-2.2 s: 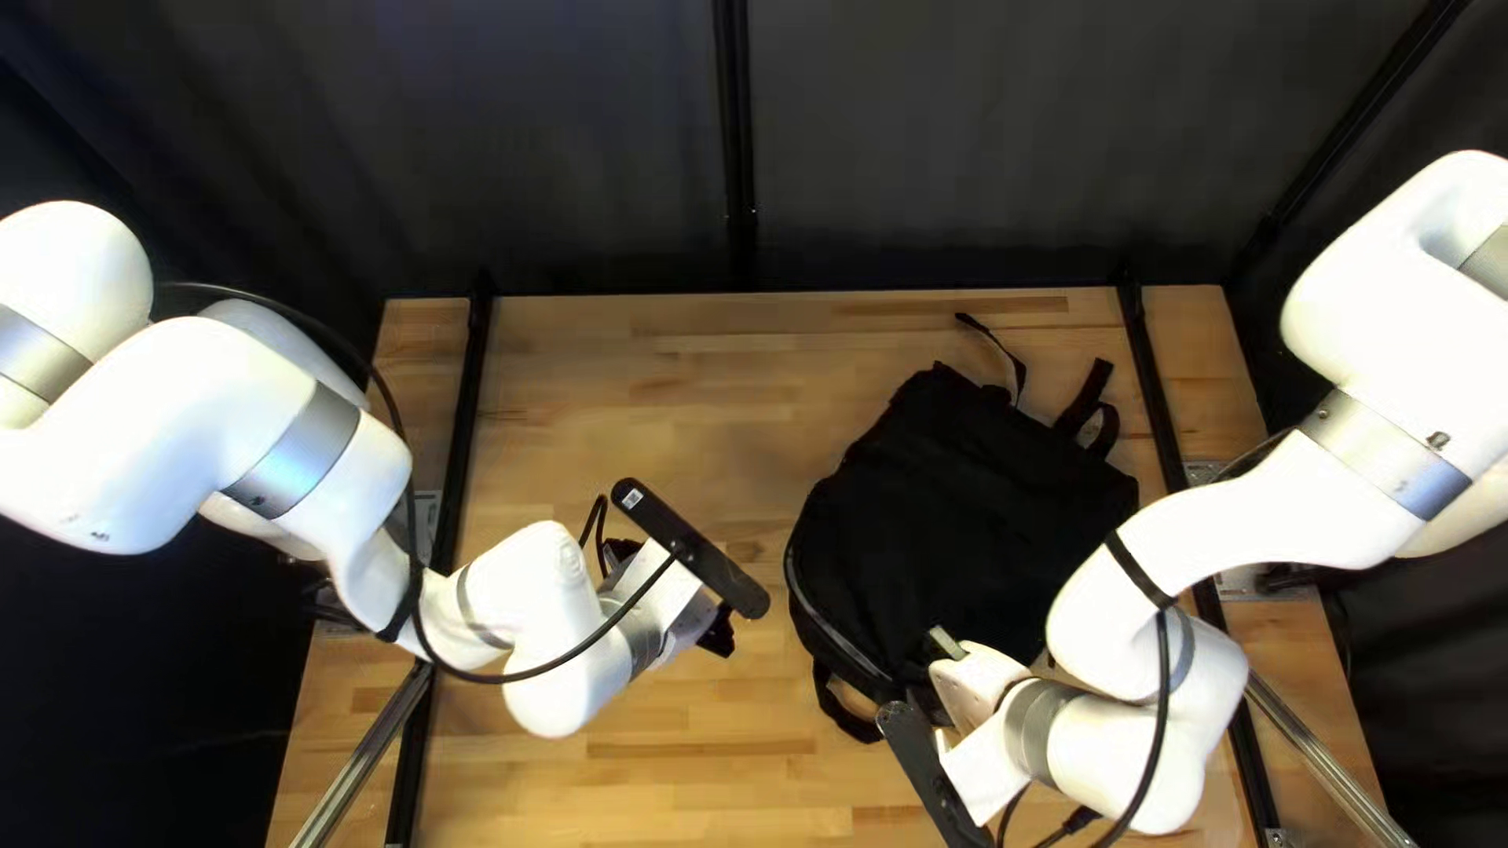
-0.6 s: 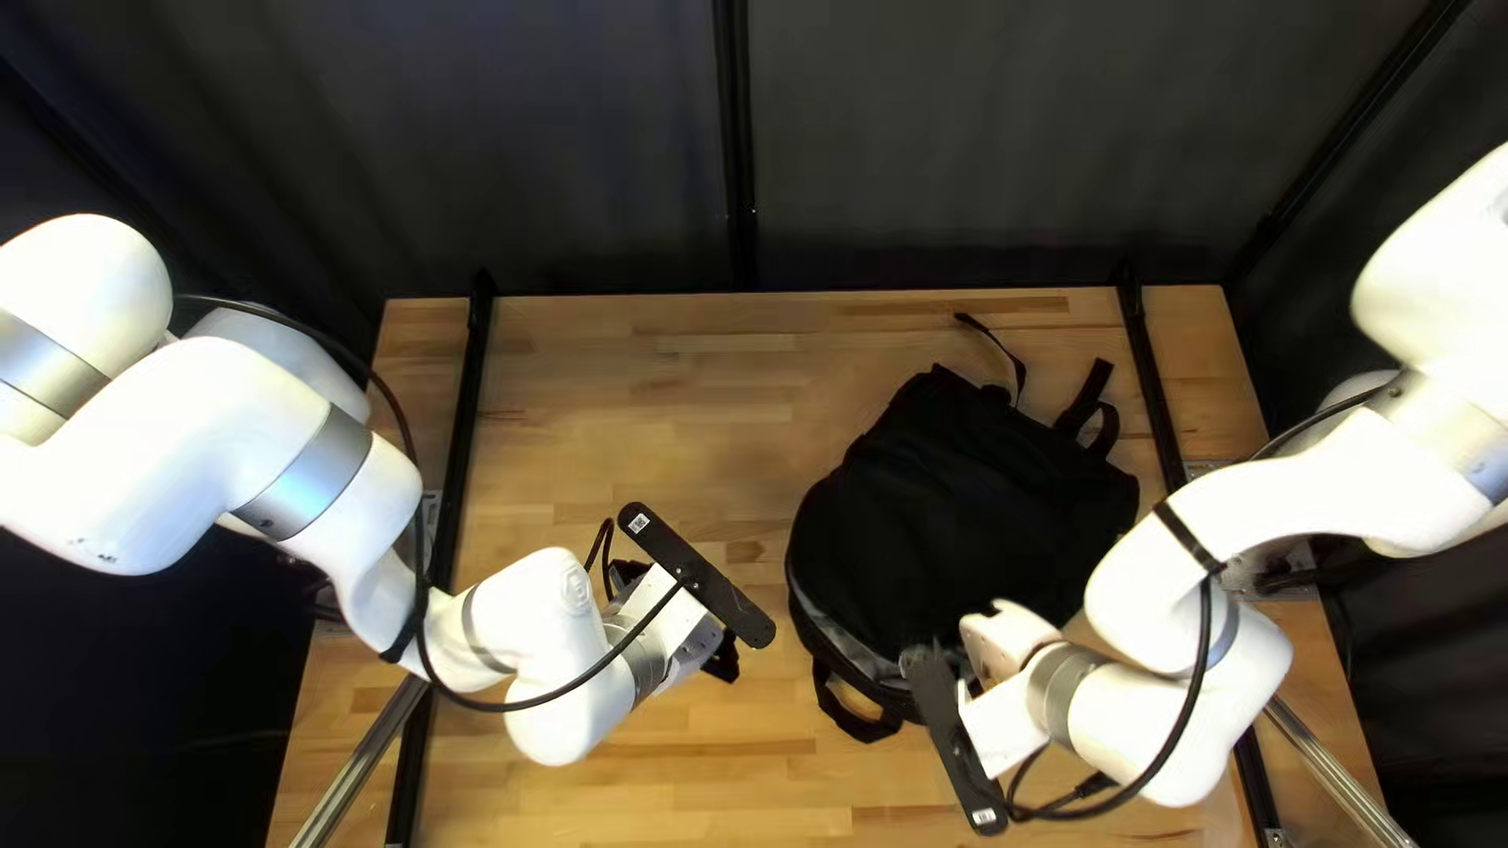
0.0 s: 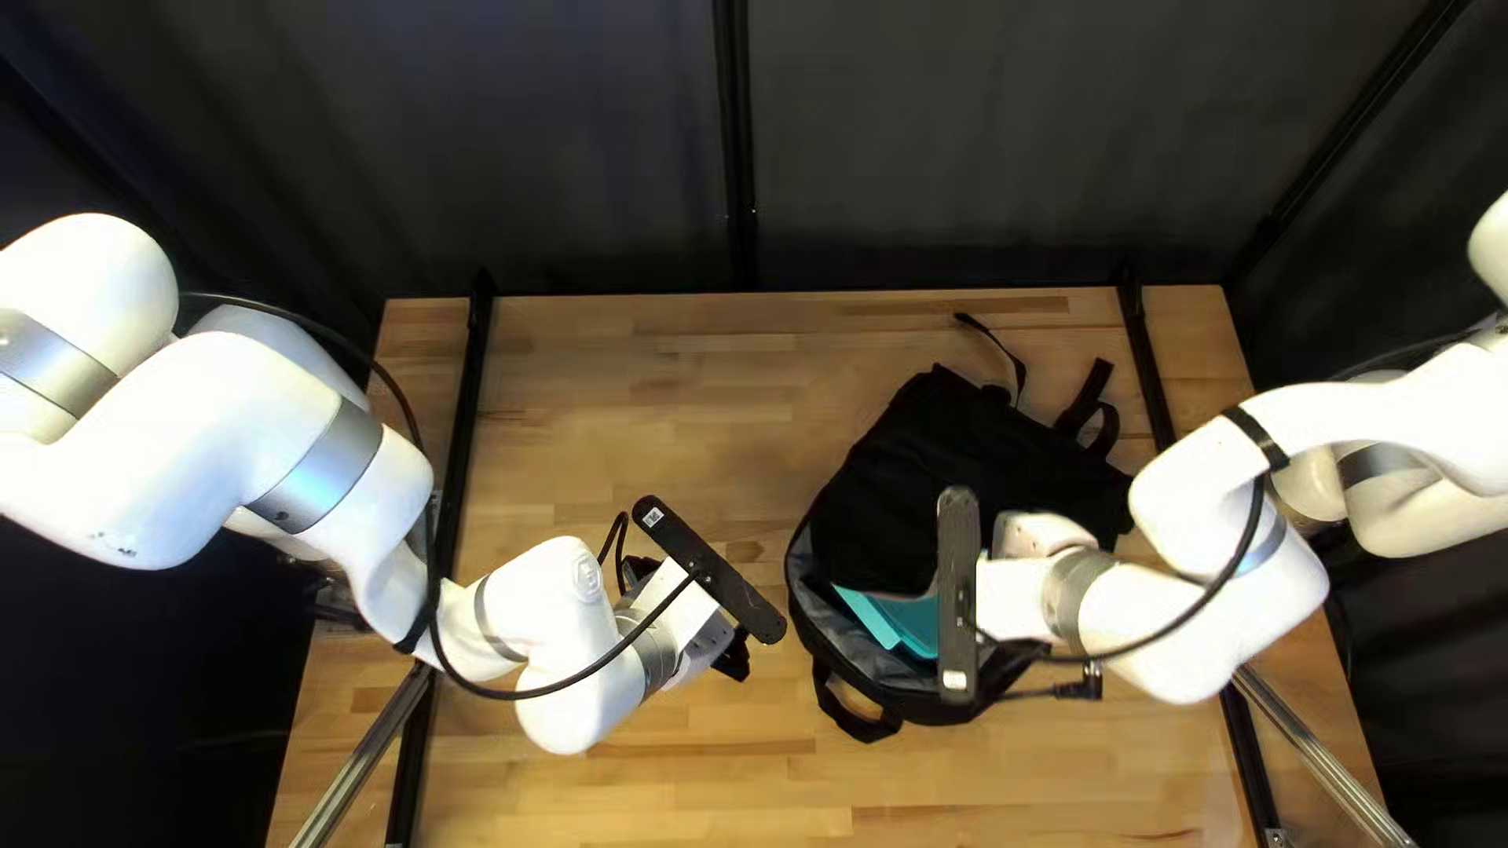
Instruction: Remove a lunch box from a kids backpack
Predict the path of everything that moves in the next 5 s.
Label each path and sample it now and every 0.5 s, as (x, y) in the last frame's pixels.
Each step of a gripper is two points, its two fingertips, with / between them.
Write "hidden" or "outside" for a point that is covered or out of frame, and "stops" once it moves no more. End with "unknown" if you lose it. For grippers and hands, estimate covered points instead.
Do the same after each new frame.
robot's right gripper: (980, 540)/(980, 540) (1010, 507)/(1010, 507) (1045, 485)/(1045, 485) (1049, 502)/(1083, 430) (1009, 545)/(1034, 466) (959, 578)/(968, 494) (938, 521)/(943, 437) (955, 483)/(961, 399) (951, 444)/(958, 362) (942, 374)/(942, 374) (967, 380)/(967, 380)

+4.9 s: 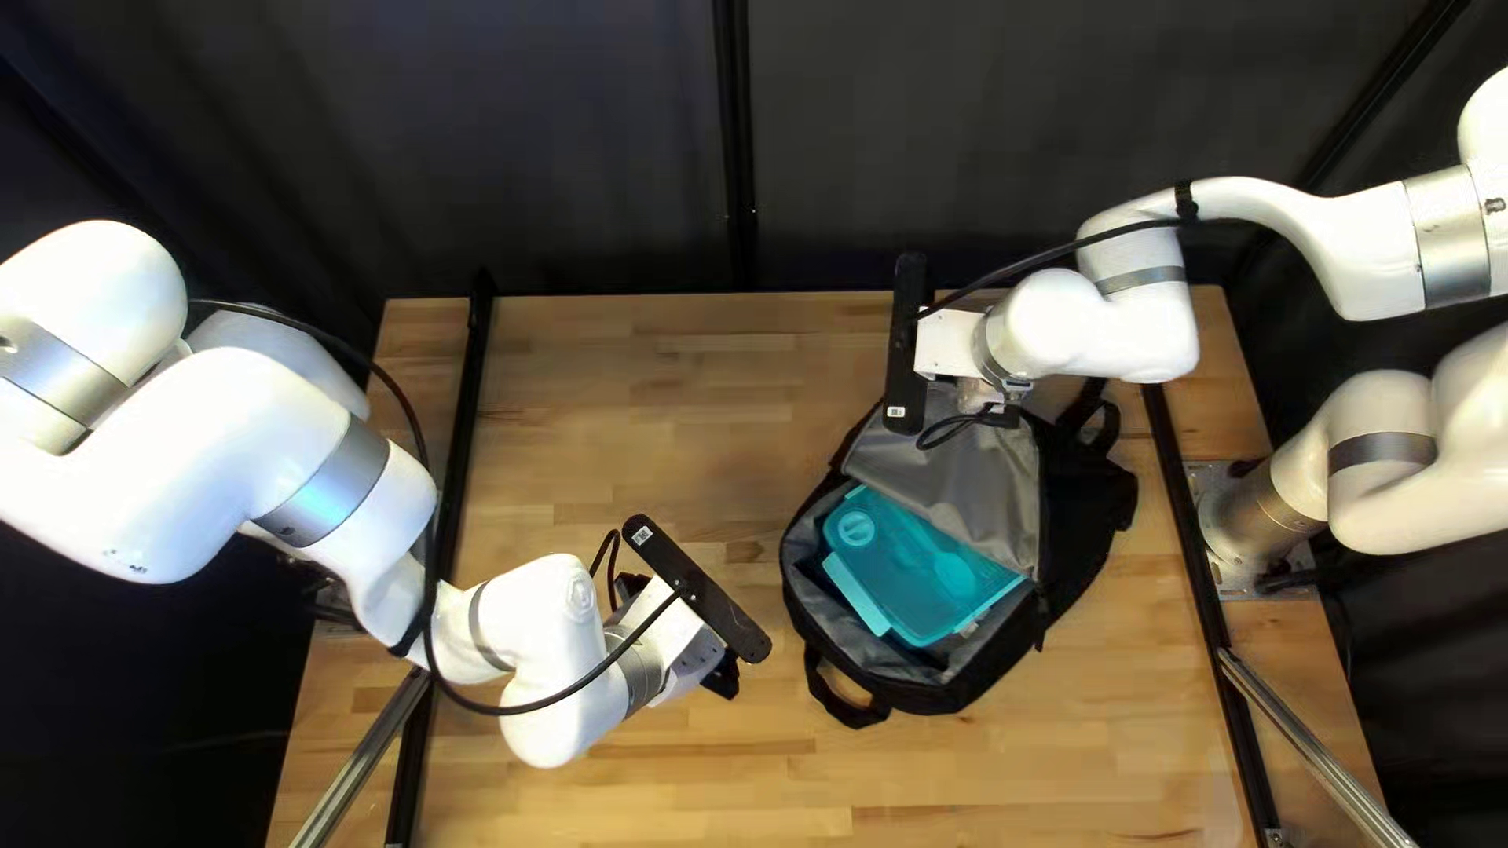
robot's left gripper: (676, 582)/(732, 639) (726, 569)/(781, 632) (797, 565)/(849, 628) (789, 571)/(841, 629) (792, 573)/(844, 631) (788, 574)/(838, 633) (795, 555)/(827, 628) (787, 575)/(804, 655) (822, 563)/(823, 641) (833, 539)/(825, 611) (841, 532)/(832, 603)

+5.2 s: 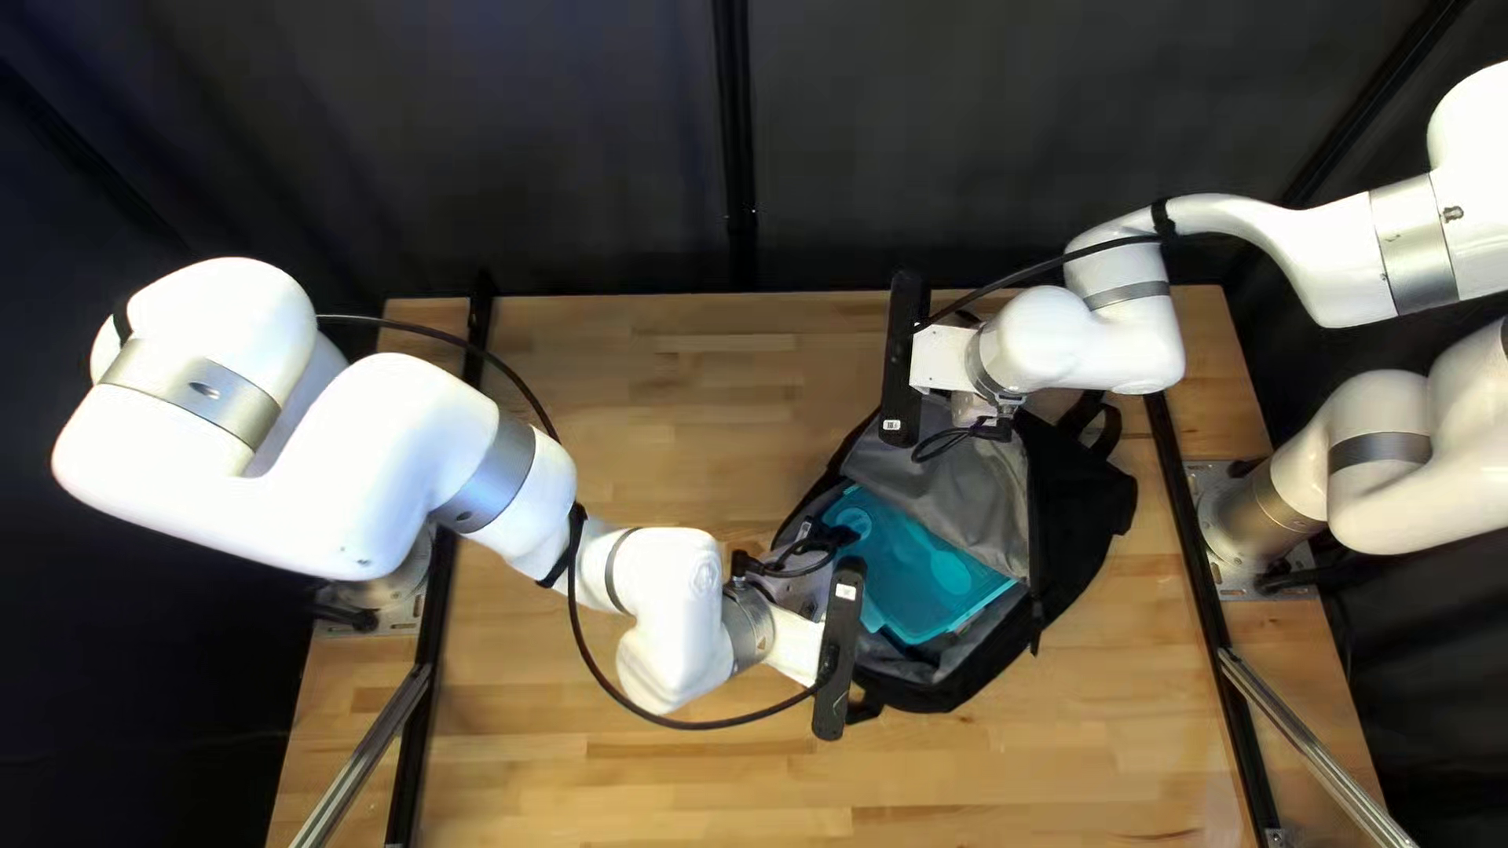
black backpack: (952, 535) (952, 535) (952, 535) (952, 535) (963, 519) (958, 525) (954, 530) (949, 535) (931, 546) (909, 558) (898, 563)
teal lunch box: (914, 568) (914, 568) (914, 567) (914, 565) (917, 553) (918, 564) (917, 572) (889, 602) (835, 629) (786, 649) (770, 651)
robot's left gripper: (842, 531)/(833, 602) (850, 523)/(841, 594) (845, 523)/(839, 594) (854, 558)/(854, 558) (860, 572)/(860, 572) (855, 577)/(855, 577) (855, 575)/(855, 575) (824, 616)/(824, 616) (771, 648)/(771, 648) (715, 664)/(715, 664) (719, 640)/(719, 640)

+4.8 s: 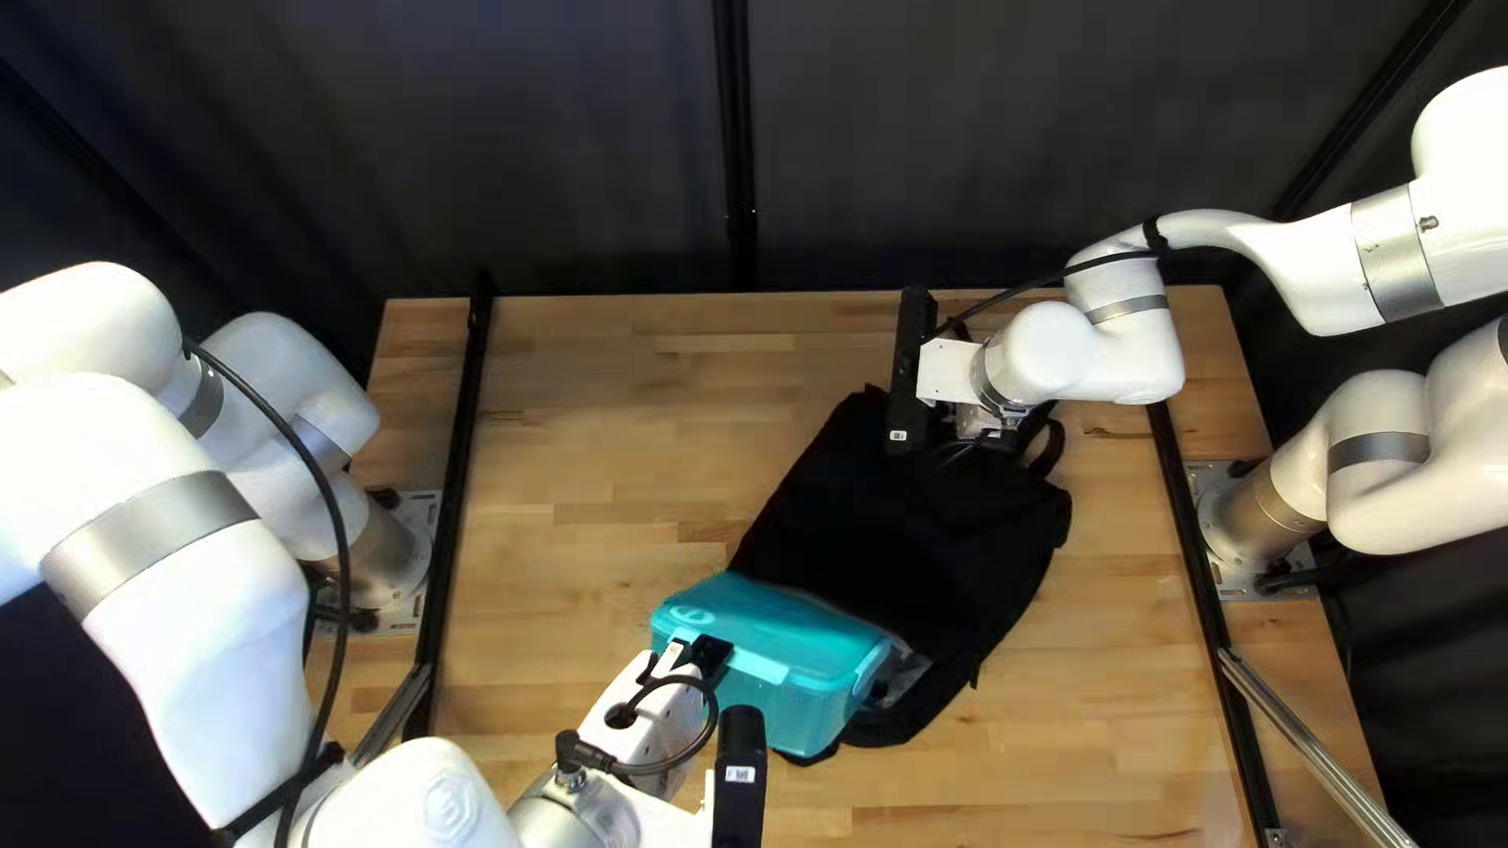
teal lunch box: (773, 657) (763, 640) (700, 564) (638, 489) (623, 460) (635, 457) (620, 462) (603, 467) stops
robot's left gripper: (715, 650)/(715, 650) (702, 623)/(702, 623) (592, 589)/(592, 589) (574, 482)/(574, 482) (590, 448)/(590, 448) (606, 503)/(606, 504) (590, 533)/(590, 533) (582, 517)/(594, 584) (569, 501)/(583, 579) (568, 471)/(586, 561) (572, 490)/(588, 600)
robot's right gripper: (961, 406)/(961, 406) (964, 407)/(964, 407) (967, 409)/(967, 409) (970, 414)/(970, 414) (970, 416)/(970, 416) (971, 416)/(971, 416) (970, 417)/(970, 417) (971, 419)/(971, 419) (973, 420)/(973, 420) (977, 409)/(977, 402) (1003, 387)/(1006, 350)

